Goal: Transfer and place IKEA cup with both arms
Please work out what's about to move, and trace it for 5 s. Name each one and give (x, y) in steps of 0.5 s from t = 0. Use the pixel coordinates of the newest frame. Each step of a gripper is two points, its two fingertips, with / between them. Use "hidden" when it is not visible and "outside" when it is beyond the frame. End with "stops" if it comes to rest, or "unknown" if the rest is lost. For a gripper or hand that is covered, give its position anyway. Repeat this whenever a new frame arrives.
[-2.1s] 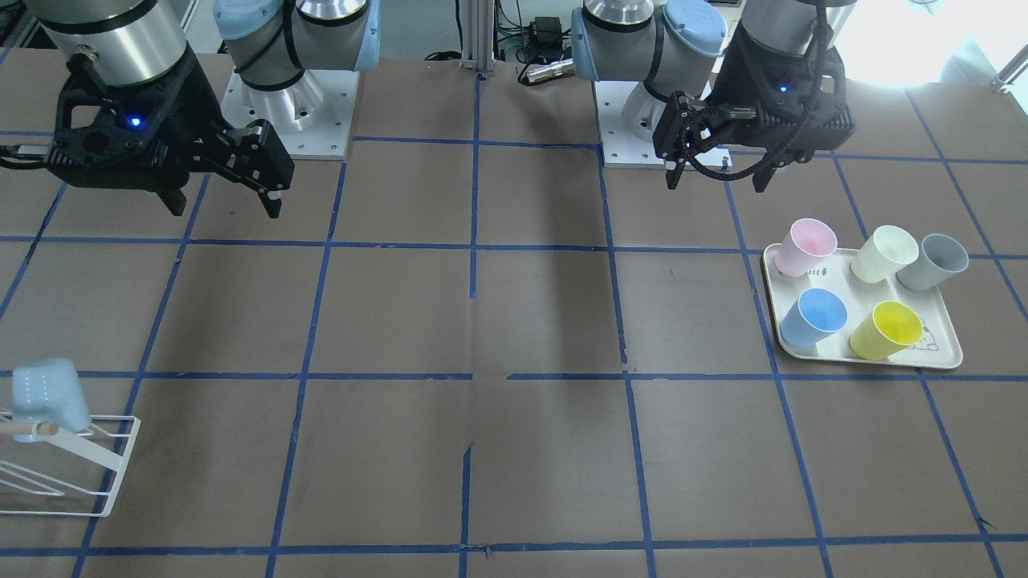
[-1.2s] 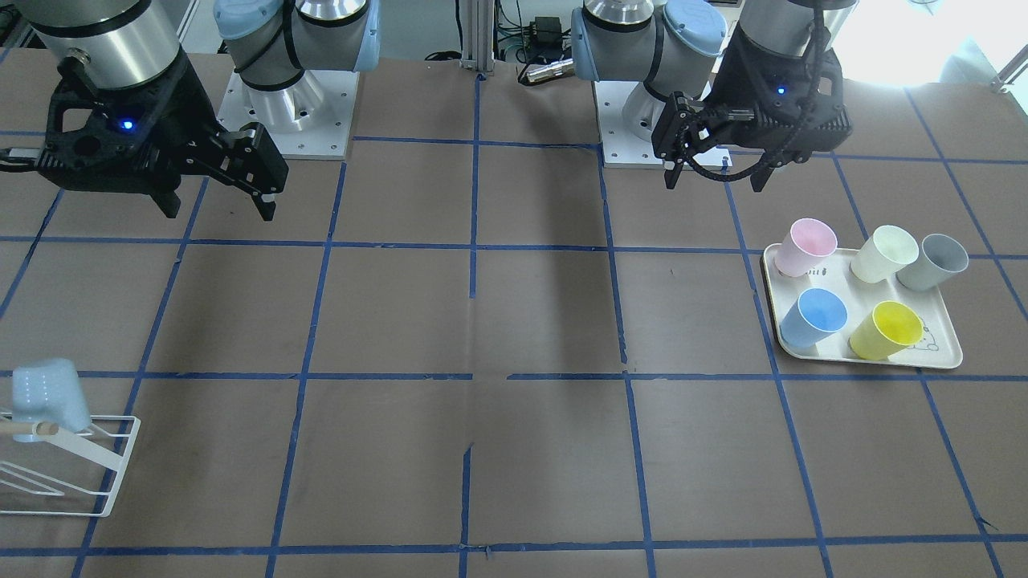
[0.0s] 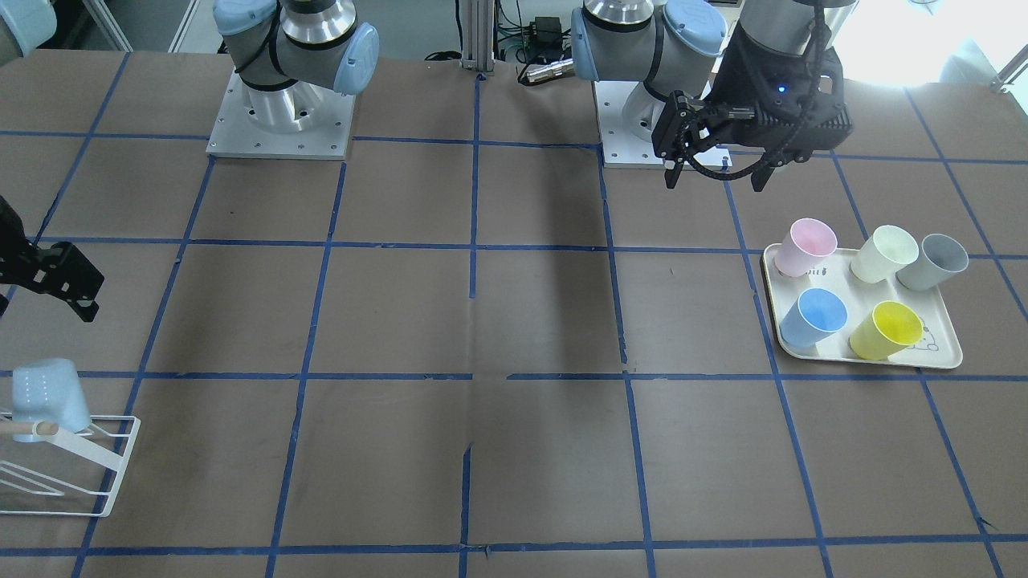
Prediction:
light blue cup: (50, 397) (50, 397) (50, 397) (50, 399) (51, 402) (47, 394) (31, 365) (77, 331) (156, 295) (233, 259) (296, 227)
robot's left gripper: (750, 187)/(672, 185) (750, 187)/(671, 184) (750, 187)/(671, 184) (751, 187)/(672, 184) (751, 187)/(673, 184) (752, 187)/(673, 184) (752, 187)/(673, 184) (750, 186)/(671, 183) (746, 172)/(671, 166) (763, 174)/(701, 159) (709, 210)/(674, 187)
robot's right gripper: (84, 312)/outside (50, 344)/outside (68, 369)/outside (80, 378)/(6, 382) (79, 380)/(11, 383) (68, 382)/(15, 384) (48, 355)/outside (57, 292)/outside (146, 256)/(96, 266) (253, 225)/(219, 246) (312, 190)/(297, 219)

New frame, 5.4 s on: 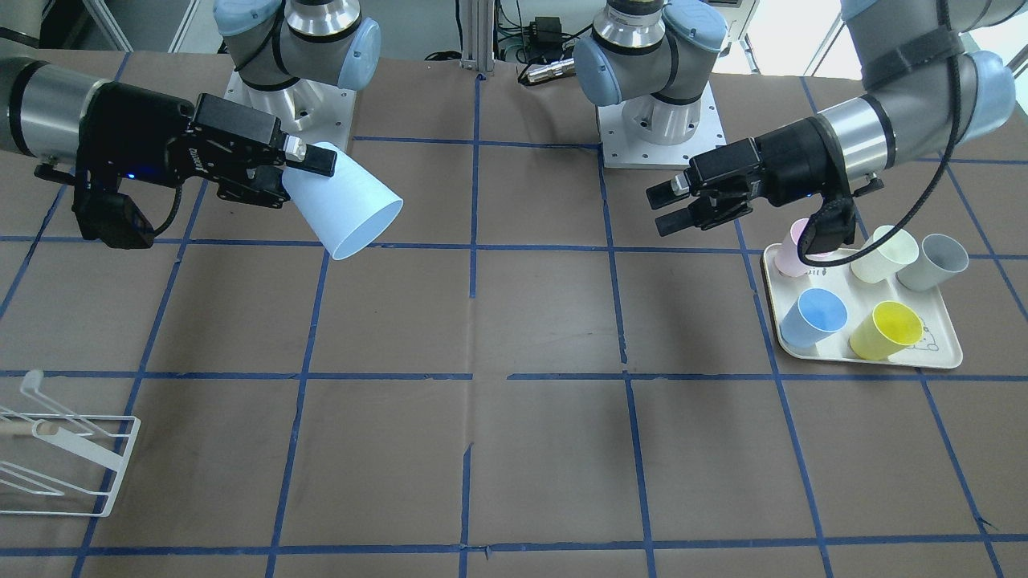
light blue cup: (344, 202) (386, 178) (429, 153) (451, 143) (452, 145) (453, 145) (452, 143) (451, 141) (451, 139) (450, 137) (473, 154)
robot's left gripper: (650, 227)/(642, 201) (581, 256)/(589, 242) (527, 261)/(535, 255) (500, 239)/(504, 235) (480, 215)/(484, 208) (475, 198)/(480, 187) (465, 183)/(469, 170) (453, 171)/(457, 157) (450, 167)/(450, 164) (451, 159)/(451, 158) (464, 164)/(464, 163)
robot's right gripper: (336, 165)/(334, 193) (407, 125)/(399, 149) (443, 108)/(430, 134) (449, 108)/(435, 137) (450, 111)/(435, 140) (449, 110)/(435, 139) (449, 108)/(435, 137) (449, 106)/(434, 135) (449, 103)/(433, 135) (457, 93)/(435, 134) (452, 90)/(430, 135)

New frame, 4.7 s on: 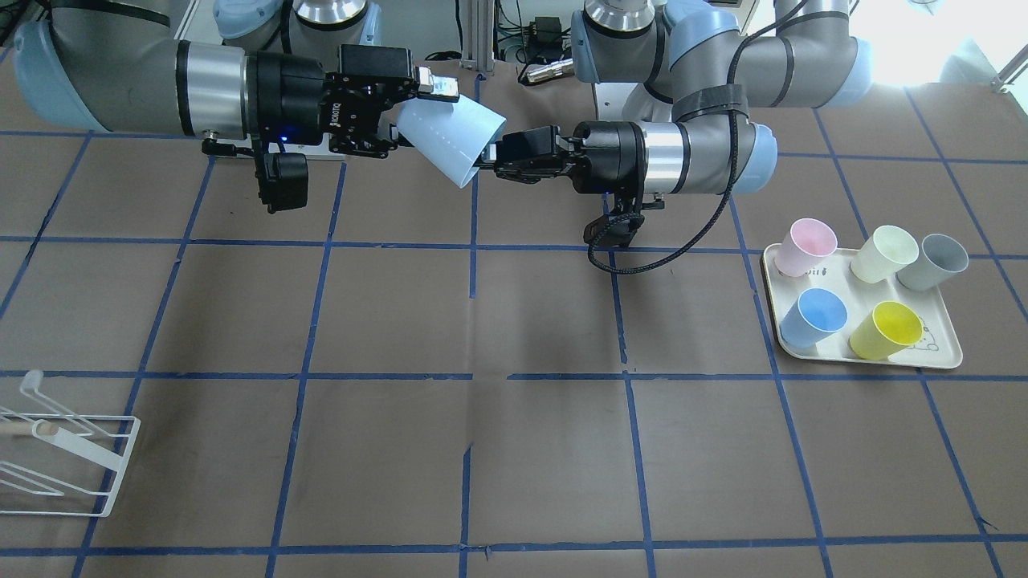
light blue cup: (450, 136) (488, 165) (526, 194) (564, 222) (655, 243) (745, 255) (826, 251) (908, 246) (966, 251) (963, 282) (960, 304)
robot's left gripper: (452, 158)/(452, 156) (478, 175)/(478, 174) (516, 193)/(517, 192) (575, 238)/(575, 238) (671, 263)/(669, 264) (778, 262)/(776, 262) (887, 250)/(885, 250) (969, 250)/(966, 250) (1006, 264)/(1003, 263) (998, 299)/(995, 298) (990, 321)/(988, 320)
robot's right gripper: (457, 92)/(435, 135) (443, 91)/(422, 137) (375, 119)/(357, 159) (344, 179)/(308, 196) (333, 252)/(278, 246) (298, 292)/(235, 279) (265, 311)/(196, 297) (242, 305)/(165, 289) (278, 269)/(195, 258) (291, 258)/(207, 248) (292, 256)/(208, 247)

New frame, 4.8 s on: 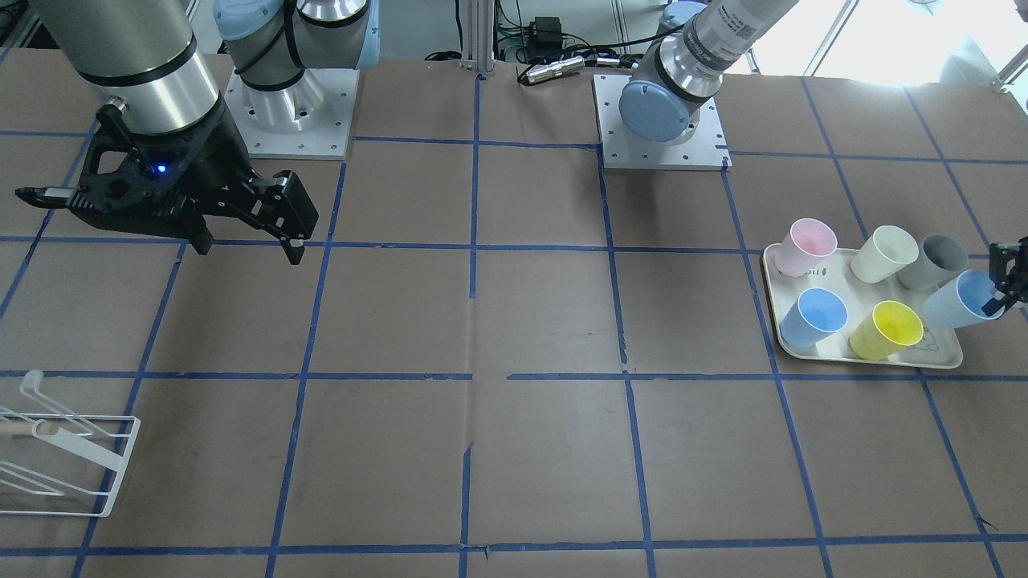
light blue cup: (961, 302) (959, 309) (957, 316) stops
robot's left gripper: (990, 316)/(988, 315) (987, 331)/(985, 330) (981, 339)/(979, 338) (985, 346)/(969, 337) outside/(994, 318) outside/(989, 283) (957, 245)/(890, 231) (824, 202)/(751, 202) (755, 178)/(677, 181) (765, 184)/(687, 189) (780, 201)/(703, 207)

